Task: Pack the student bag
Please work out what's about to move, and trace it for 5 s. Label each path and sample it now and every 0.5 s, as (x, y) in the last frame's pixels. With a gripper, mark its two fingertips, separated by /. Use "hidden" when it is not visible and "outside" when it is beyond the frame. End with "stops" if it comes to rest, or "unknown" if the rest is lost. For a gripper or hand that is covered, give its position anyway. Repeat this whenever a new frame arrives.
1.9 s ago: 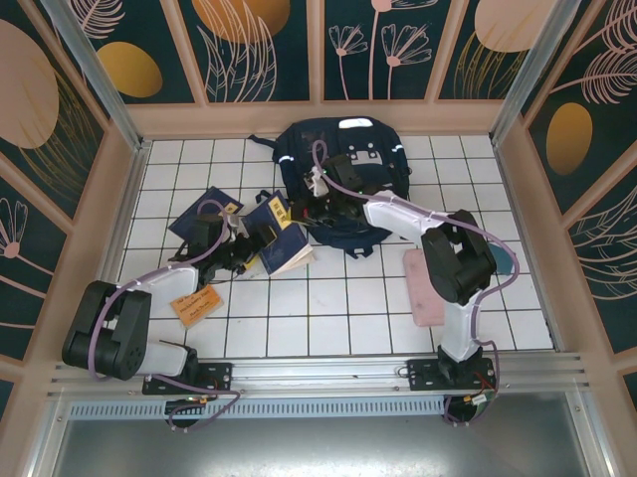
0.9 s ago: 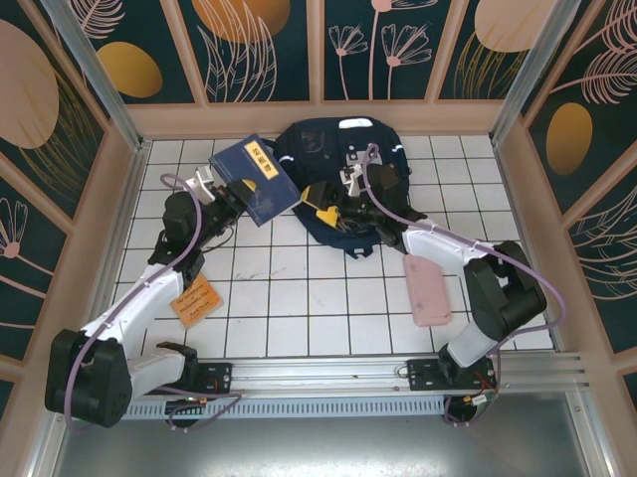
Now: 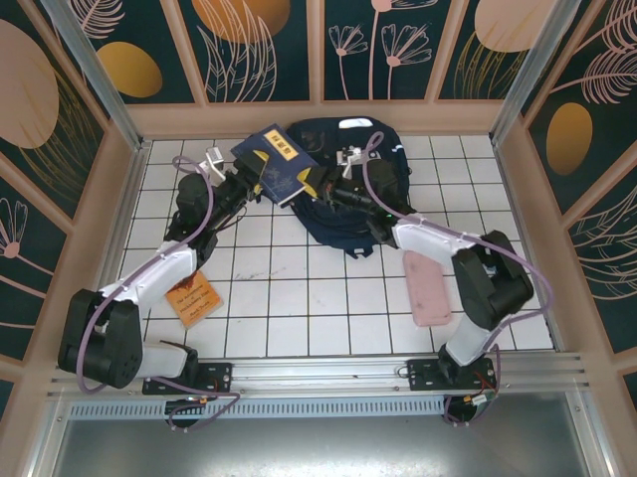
thick navy book with yellow label: (276, 165) (351, 178) (426, 191) (424, 194) (418, 195) (398, 200) (375, 206) (352, 208) (332, 192) hidden hidden
navy backpack: (342, 182) (342, 182) (342, 182) (342, 181) (336, 183) (331, 186) (327, 188) (323, 190) (322, 193) stops
left gripper: (265, 154)/(260, 191) (318, 180)/(309, 206) (372, 207)/(358, 222) (362, 211)/(353, 221) (350, 205)/(344, 211) (343, 195)/(337, 200) (338, 184)/(332, 189) (332, 176)/(327, 180) (326, 174)/(321, 178) stops
right gripper: (300, 176)/(306, 189) (364, 189)/(368, 199) (428, 203)/(431, 210) (427, 206)/(430, 212) (425, 206)/(428, 213) (407, 210)/(410, 217) (386, 214)/(390, 221) (366, 214)/(370, 221) (350, 199)/(354, 206) (340, 192)/(345, 201) (333, 188)/(340, 201)

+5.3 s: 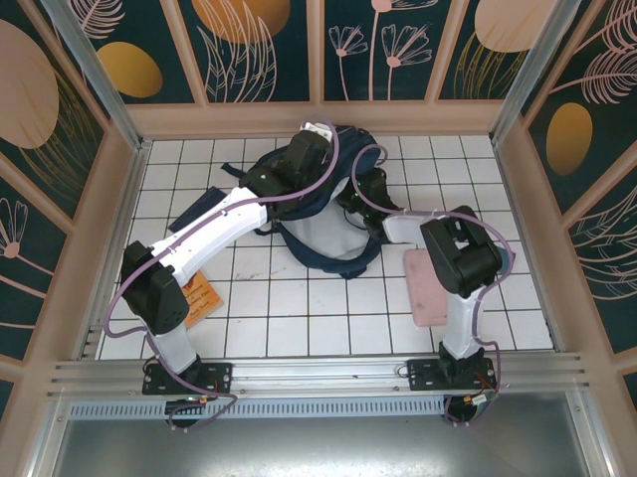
thin navy book with yellow label: (206, 218) (206, 218) (206, 218) (206, 218) (211, 221) (238, 240) (260, 255) stops
left gripper: (323, 174)/(318, 178) (329, 171)/(323, 183) (318, 175)/(310, 195) (238, 207)/(232, 217) (242, 215)/(236, 223) (273, 229)/(266, 238) (289, 240)/(282, 250) (254, 239)/(248, 252) (252, 246)/(244, 261) (251, 254)/(241, 270) (256, 253)/(244, 271)
right gripper: (329, 186)/(337, 201) (359, 195)/(368, 213) (383, 205)/(389, 221) (354, 197)/(348, 212) (342, 195)/(336, 211) (337, 193)/(331, 209) (323, 198)/(318, 214) (283, 224)/(281, 240) (277, 234)/(276, 249) (271, 243)/(272, 258) (270, 243)/(272, 257)

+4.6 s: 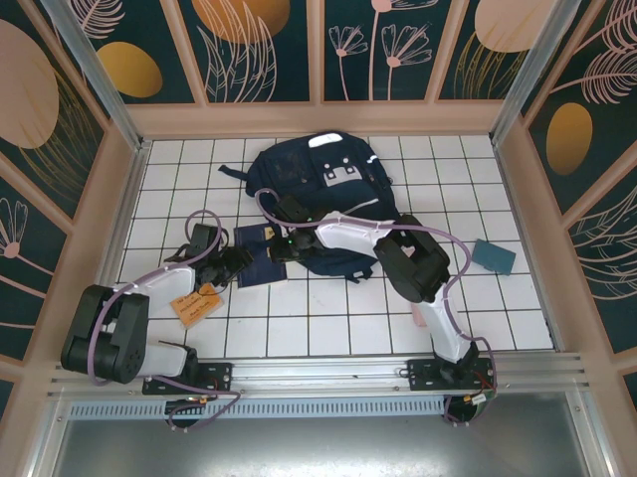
thin navy book with yellow label: (260, 255) (260, 253) (260, 250) (243, 242) (216, 229) (239, 165) (263, 144) (285, 154) (350, 166) (413, 183) (424, 197)
left gripper: (251, 255)/(240, 271) (257, 252)/(245, 271) (264, 249)/(251, 270) (252, 244)/(242, 261) (228, 237)/(224, 245) (246, 178)/(242, 188) (266, 158)/(263, 169) (274, 163)/(266, 191) (321, 182)/(314, 210) (369, 206)/(362, 226) (374, 220)/(362, 236)
right gripper: (270, 245)/(271, 259) (270, 243)/(272, 257) (271, 240)/(274, 254) (275, 235)/(280, 250) (283, 230)/(288, 243) (284, 196)/(303, 215) (278, 165)/(285, 188) (297, 166)/(302, 179) (355, 174)/(359, 183) (413, 191)/(417, 198) (424, 203)/(428, 210)

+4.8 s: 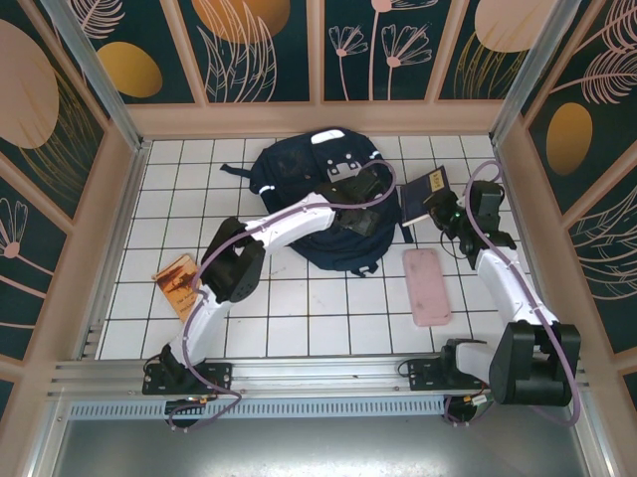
thin navy book with yellow label: (424, 196) (424, 198) (419, 200) (387, 206) (360, 200) (334, 192) (329, 190) hidden hidden hidden hidden
navy backpack: (325, 198) (325, 198) (321, 194) (319, 195) (317, 199) (316, 203) (316, 205) (315, 204) (315, 206) (317, 211) (317, 212)
left gripper: (377, 218)/(364, 235) (370, 225)/(359, 237) (362, 220)/(356, 227) (352, 197)/(346, 202) (342, 188)/(336, 193) (332, 184)/(326, 189) (330, 184)/(324, 189) (327, 184)/(321, 189) (331, 182)/(324, 192) (346, 178)/(336, 199) (301, 213)/(292, 230)
right gripper: (424, 203)/(428, 210) (423, 204)/(427, 211) (420, 206)/(424, 213) (399, 212)/(402, 219) (374, 206)/(378, 213) (348, 197)/(352, 205) (338, 189)/(343, 207) (326, 190)/(332, 205) (343, 194)/(350, 209) (383, 200)/(393, 218) (368, 192)/(371, 210)

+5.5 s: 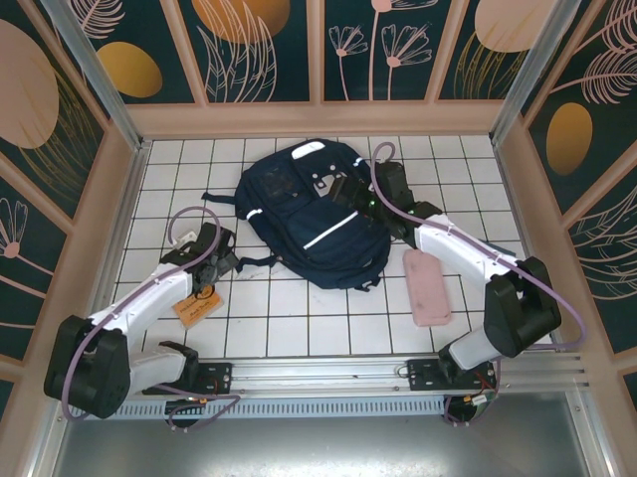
orange paperback book: (187, 291) (201, 281) (218, 270) (223, 266) (223, 266) (229, 262) (237, 257) (241, 250) (249, 239) (250, 233) (253, 212)
left gripper: (237, 261)/(230, 269) (232, 253)/(225, 262) (226, 242)/(220, 252) (221, 258)/(211, 274) (222, 266)/(209, 288) (227, 259)/(214, 282) (230, 252)/(218, 274) (229, 245)/(218, 268) (233, 230)/(223, 255) (232, 225)/(226, 245) (236, 206)/(232, 223)
right gripper: (336, 180)/(330, 197) (315, 190)/(311, 208) (292, 203)/(290, 221) (247, 223)/(250, 239) (226, 235)/(232, 248) (228, 237)/(234, 248) (236, 233)/(242, 245) (245, 222)/(250, 235) (252, 212)/(258, 225) (256, 207)/(267, 221) (265, 193)/(277, 212)

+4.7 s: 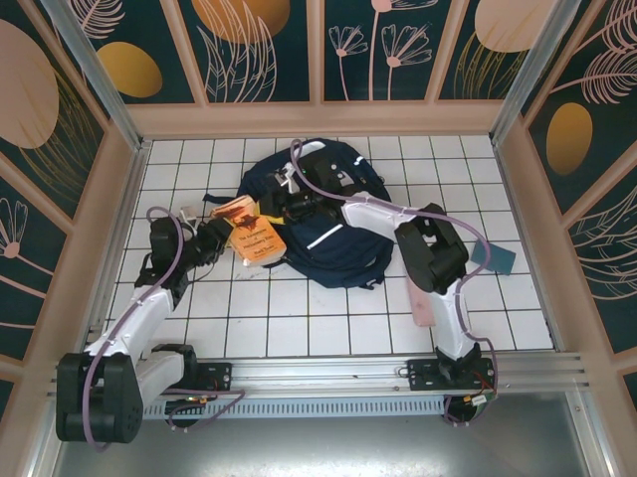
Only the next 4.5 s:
orange paperback book: (249, 232) (255, 202) (262, 173) (269, 143) (288, 153) (342, 167) (400, 182) (418, 192) stops
left gripper: (231, 225)/(226, 242) (238, 197)/(235, 214) (246, 170)/(244, 186) (253, 143)/(254, 157) (256, 143)/(255, 174) (296, 163)/(298, 192) (362, 208)/(358, 231) (383, 233)/(372, 253) (370, 241)/(361, 251) (364, 240)/(358, 245)
right gripper: (257, 205)/(270, 221) (270, 187)/(280, 207) (283, 170)/(291, 194) (296, 153)/(302, 181) (311, 159)/(316, 175) (359, 172)/(363, 182) (409, 189)/(413, 196) (424, 199)/(427, 206) stops

